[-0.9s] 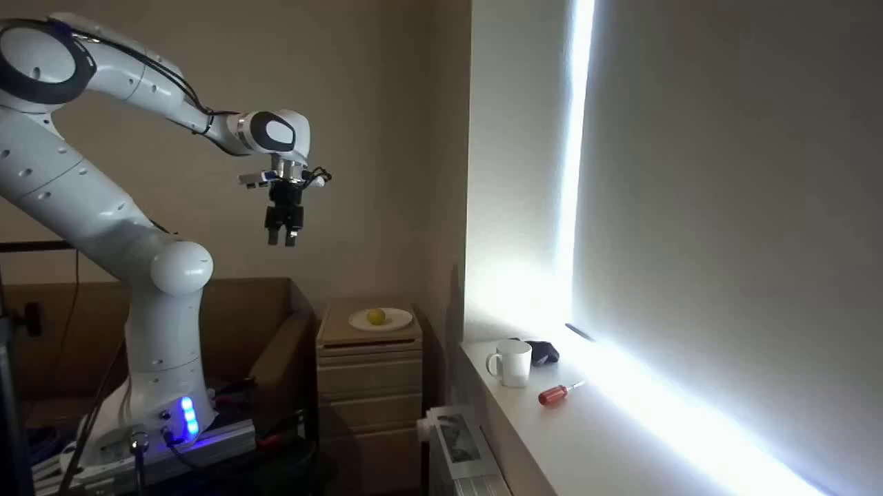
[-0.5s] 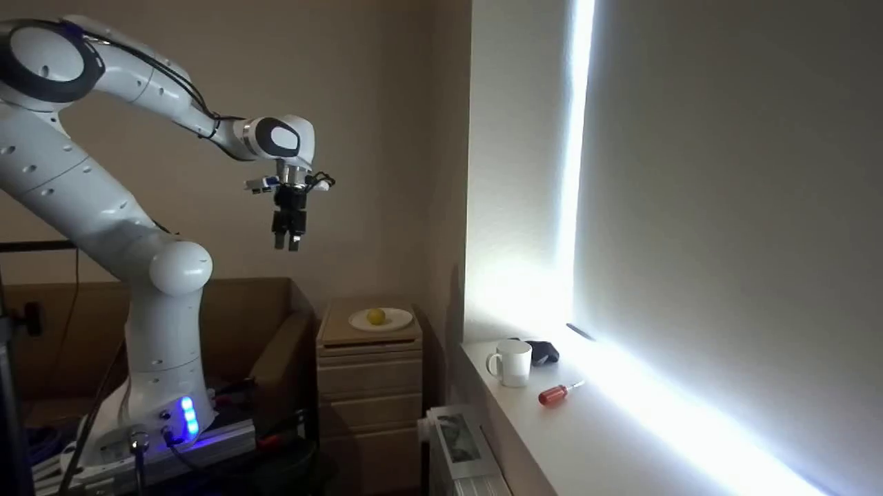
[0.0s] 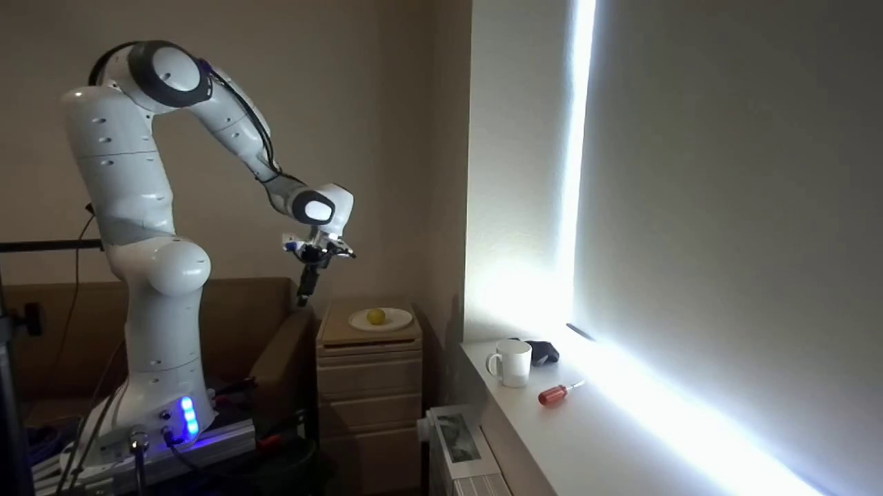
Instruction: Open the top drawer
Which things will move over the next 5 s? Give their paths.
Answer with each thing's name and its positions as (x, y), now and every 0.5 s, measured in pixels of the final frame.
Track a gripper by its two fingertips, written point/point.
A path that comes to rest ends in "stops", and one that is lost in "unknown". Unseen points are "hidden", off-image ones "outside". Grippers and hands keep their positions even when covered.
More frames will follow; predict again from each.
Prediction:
gripper: (303, 306)/(301, 296) (306, 308)/(310, 296) (321, 319)/(323, 306) (326, 342)/(326, 328) (326, 347)/(326, 333) (342, 355)/(342, 340) (345, 355)/(346, 340) (348, 360)/(350, 345) stops

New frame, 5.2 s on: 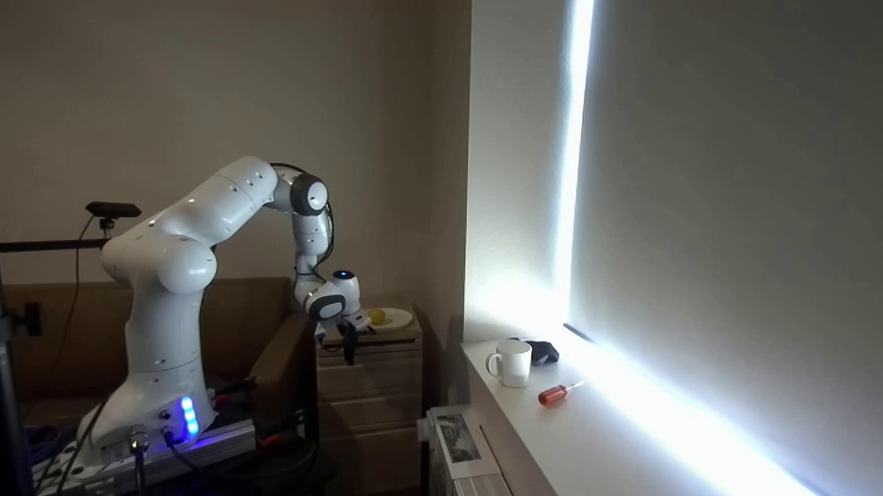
gripper: (353, 364)/(355, 348) (355, 364)/(355, 348) (355, 365)/(357, 350) (358, 408)/(364, 393) (360, 414)/(366, 400) (349, 362)/(348, 347) (331, 342)/(329, 326) (335, 356)/(334, 339) (340, 360)/(340, 343) (344, 363)/(344, 347) (344, 366)/(345, 350)

